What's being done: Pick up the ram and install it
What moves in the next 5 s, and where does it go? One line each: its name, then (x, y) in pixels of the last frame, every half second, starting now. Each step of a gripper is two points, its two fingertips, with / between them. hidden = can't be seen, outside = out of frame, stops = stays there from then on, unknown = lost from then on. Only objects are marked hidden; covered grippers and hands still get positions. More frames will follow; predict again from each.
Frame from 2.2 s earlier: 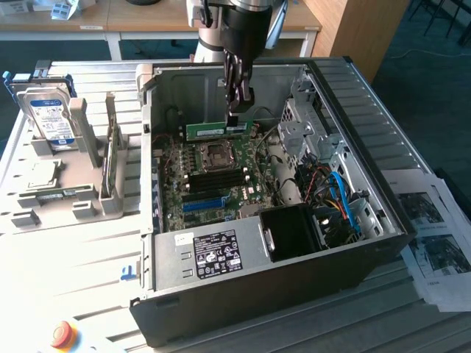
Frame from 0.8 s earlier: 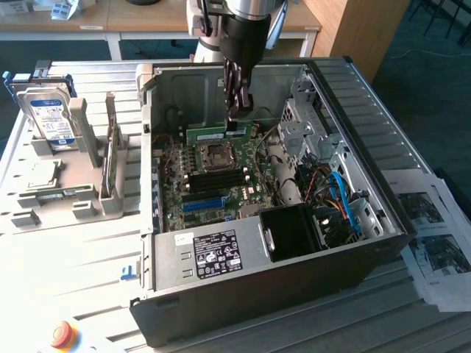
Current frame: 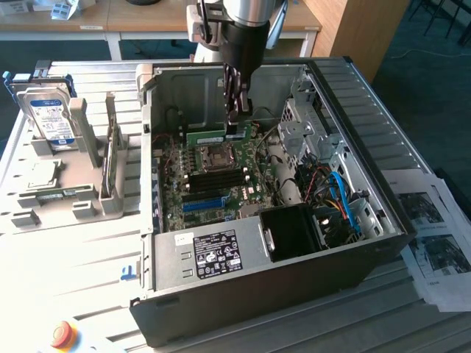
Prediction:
green RAM stick: (219, 138) (219, 140) (218, 144) (218, 147) (218, 150) (218, 152) (218, 154) (218, 156) (217, 159) (217, 163) (217, 164)
black robot gripper: (231, 135)/(231, 132) (231, 137)/(231, 135) (231, 140)/(231, 138) (230, 144)/(230, 141) (230, 146)/(230, 144) (230, 148)/(230, 146) (230, 150)/(230, 148) (229, 153)/(229, 150) (229, 155)/(229, 153) (229, 159)/(229, 157) (229, 160)/(229, 158)

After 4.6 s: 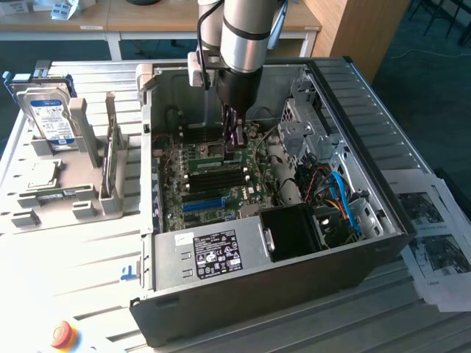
green RAM stick: (217, 163) (217, 164) (217, 165) (217, 166) (217, 168) (216, 169) (216, 170) stops
black robot gripper: (229, 160)/(229, 157) (229, 160)/(229, 158) (229, 161)/(229, 159) (229, 162)/(229, 160) (228, 164)/(228, 162) (228, 165)/(228, 163) (228, 166)/(228, 164) stops

